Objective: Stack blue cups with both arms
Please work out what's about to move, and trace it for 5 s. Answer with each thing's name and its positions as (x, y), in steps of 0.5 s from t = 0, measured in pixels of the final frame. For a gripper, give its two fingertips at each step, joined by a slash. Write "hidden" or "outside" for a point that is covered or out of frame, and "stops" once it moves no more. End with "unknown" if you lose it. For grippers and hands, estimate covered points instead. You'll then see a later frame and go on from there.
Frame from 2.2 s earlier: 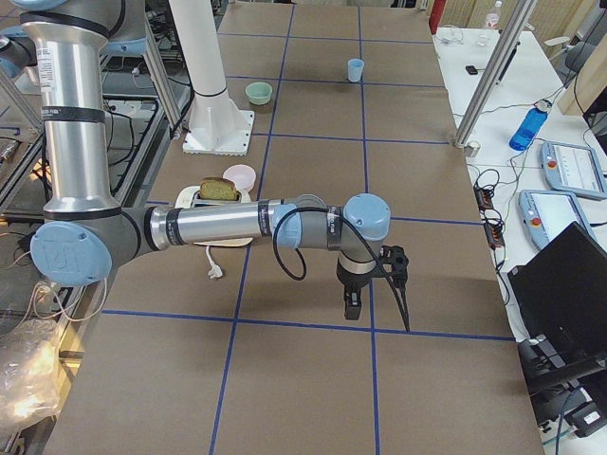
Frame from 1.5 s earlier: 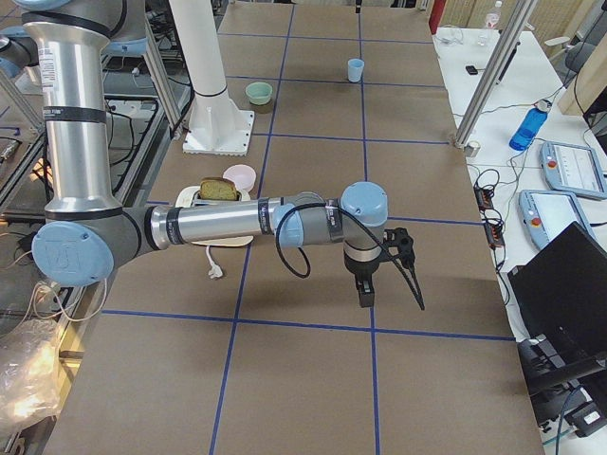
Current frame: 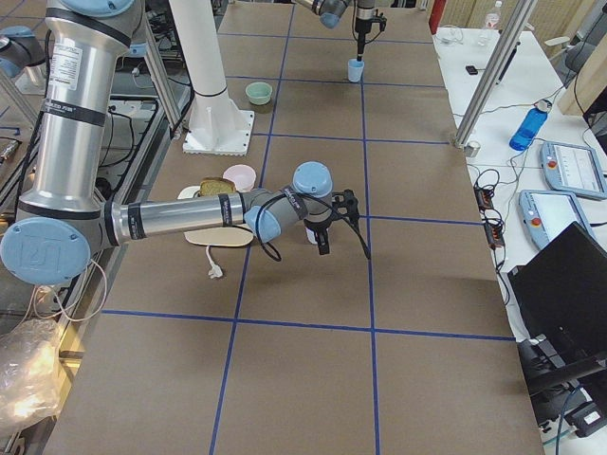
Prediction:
robot's left gripper: (358, 54)/(357, 61) (356, 57)/(356, 64) (356, 59)/(355, 65) (355, 59)/(354, 66) (354, 60)/(353, 66) (354, 60)/(353, 66) stops
robot's right gripper: (318, 224)/(323, 249) (319, 216)/(325, 241) (325, 206)/(332, 229) (326, 209)/(332, 232) (324, 216)/(330, 237) (321, 221)/(327, 240) (319, 225)/(325, 243) (316, 230)/(321, 246) (315, 235)/(318, 245) (315, 240)/(316, 242) (317, 236)/(317, 237)

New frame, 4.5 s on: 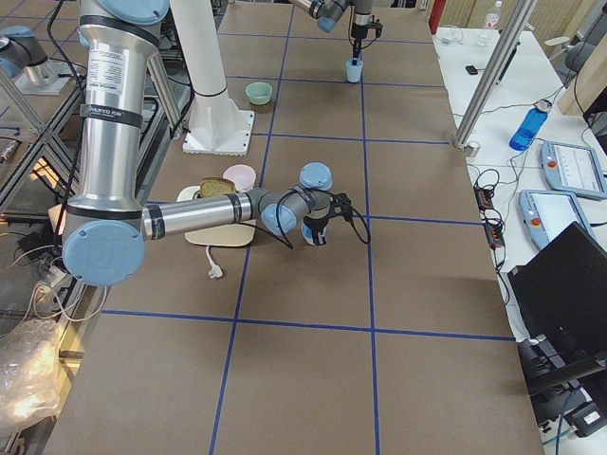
light blue cup: (354, 71) (355, 70) (356, 69) (358, 68) hidden hidden hidden hidden (336, 127) stops
light blue cup: (314, 230) (316, 229) (317, 227) (319, 225) (326, 193) (333, 161) (337, 136) (336, 129) (335, 122) (335, 117) (336, 114)
robot's left gripper: (352, 65)/(352, 65) (353, 65)/(352, 65) (353, 64)/(353, 64) (356, 61)/(356, 62) (352, 69)/(352, 70) (340, 91)/(340, 92) (335, 108)/(335, 108) (333, 118)/(333, 118) stops
robot's right gripper: (315, 240)/(316, 242) (317, 236)/(317, 238) (318, 235)/(318, 236) (324, 230)/(324, 231) (341, 196)/(342, 197) (343, 158)/(343, 159) (337, 137)/(337, 138) (336, 128)/(336, 129) (336, 123)/(336, 124) (336, 119)/(336, 120) (337, 117)/(337, 117)

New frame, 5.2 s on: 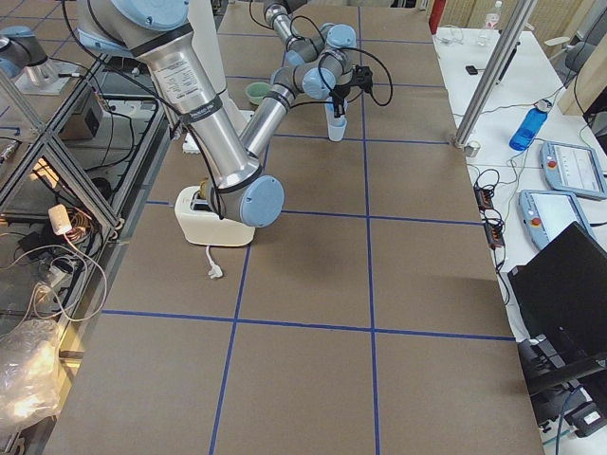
light blue cup: (336, 113) (336, 108) (339, 106) (342, 107) (341, 109) (339, 111) (338, 113) (337, 120) (337, 125) stops
robot's left gripper: (333, 115)/(335, 121) (343, 100)/(345, 105) (354, 77)/(355, 81) (359, 65)/(359, 69) (359, 64)/(359, 68) (359, 64)/(359, 69) (359, 64)/(359, 69) (359, 64)/(359, 69) (360, 63)/(360, 67) (369, 46)/(369, 51) (376, 28)/(373, 34)
robot's right gripper: (337, 115)/(337, 116) (338, 113)/(338, 114) (342, 108)/(342, 109) (345, 110)/(345, 111) (341, 114)/(341, 115) (340, 116)/(340, 117) (339, 117)/(339, 117) (338, 115)/(339, 120) (339, 109)/(343, 123) (366, 129)/(371, 147) (394, 173)/(402, 193)

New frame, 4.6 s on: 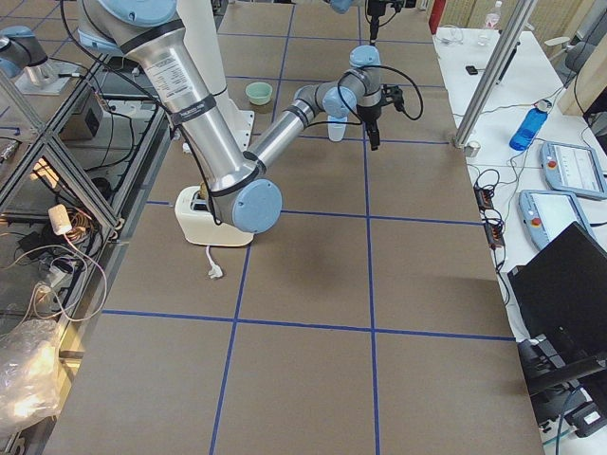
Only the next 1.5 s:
robot's left gripper: (371, 41)/(371, 46) (376, 23)/(373, 30) outside/(371, 6) outside
robot's right gripper: (375, 138)/(381, 156) (396, 184)/(404, 205) (384, 248)/(390, 277) (353, 295)/(355, 329)

